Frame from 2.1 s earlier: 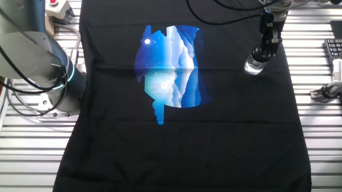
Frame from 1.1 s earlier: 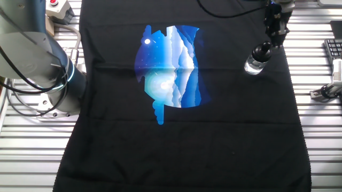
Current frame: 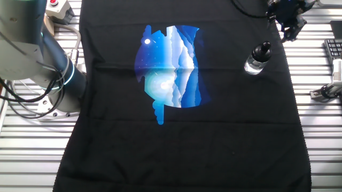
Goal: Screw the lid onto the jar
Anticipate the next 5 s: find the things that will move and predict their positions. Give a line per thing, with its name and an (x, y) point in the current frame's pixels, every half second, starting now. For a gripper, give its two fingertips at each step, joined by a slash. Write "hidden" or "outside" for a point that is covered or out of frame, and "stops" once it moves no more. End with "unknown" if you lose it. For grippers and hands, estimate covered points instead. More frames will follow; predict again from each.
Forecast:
gripper: (270, 30)/(281, 42) (268, 31)/(281, 42) (264, 35)/(276, 46) (263, 35)/(275, 46) (259, 38)/(271, 49) (258, 39)/(270, 50) (258, 40)/(270, 51) (259, 44)/(267, 51) stops

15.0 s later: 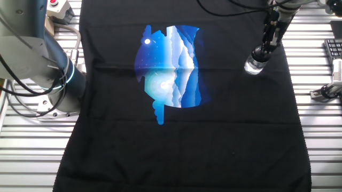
gripper: (265, 47)/(265, 52) (265, 47)/(265, 52) (265, 47)/(265, 53) (265, 43)/(266, 56) (265, 36)/(267, 59) (265, 35)/(268, 59) (266, 36)/(269, 59) (269, 34)/(272, 57) (266, 35)/(272, 57) (266, 37)/(271, 56) (263, 34)/(274, 54)

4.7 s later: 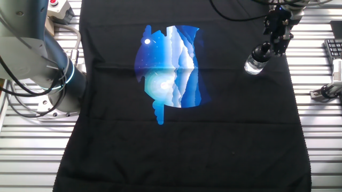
gripper: (265, 36)/(273, 55) (261, 35)/(274, 52) (259, 35)/(275, 50) (258, 38)/(273, 54) (256, 40)/(272, 55) (256, 41)/(271, 56) (256, 41)/(271, 57) (257, 44)/(268, 56) stops

